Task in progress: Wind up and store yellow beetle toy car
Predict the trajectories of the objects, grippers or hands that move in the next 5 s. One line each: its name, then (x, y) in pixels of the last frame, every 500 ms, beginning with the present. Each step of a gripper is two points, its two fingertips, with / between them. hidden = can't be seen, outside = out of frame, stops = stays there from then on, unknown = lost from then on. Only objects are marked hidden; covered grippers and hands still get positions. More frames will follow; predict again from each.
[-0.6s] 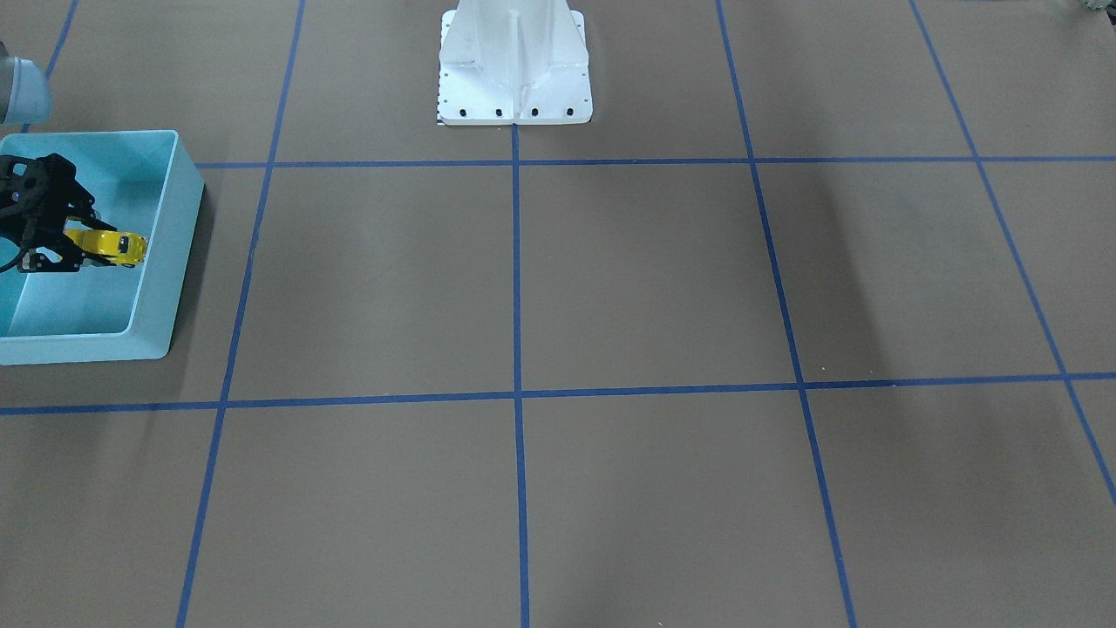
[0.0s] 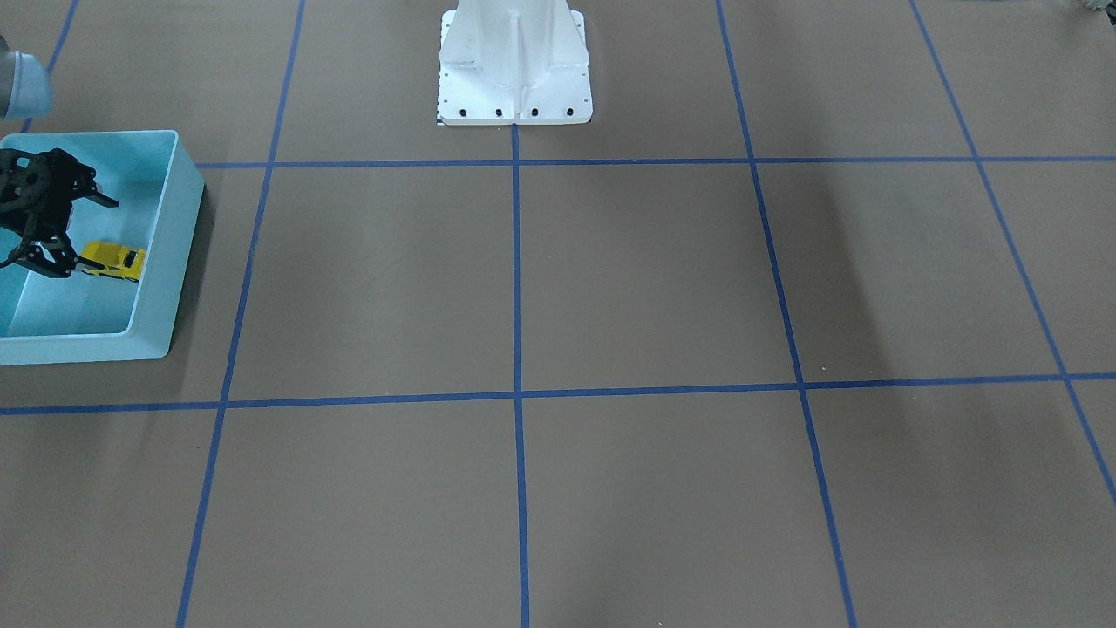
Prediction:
robot's right gripper: (120, 214)/(107, 270) (89, 193)/(66, 252) (21, 198)/outside outside outside outside outside outside outside outside outside

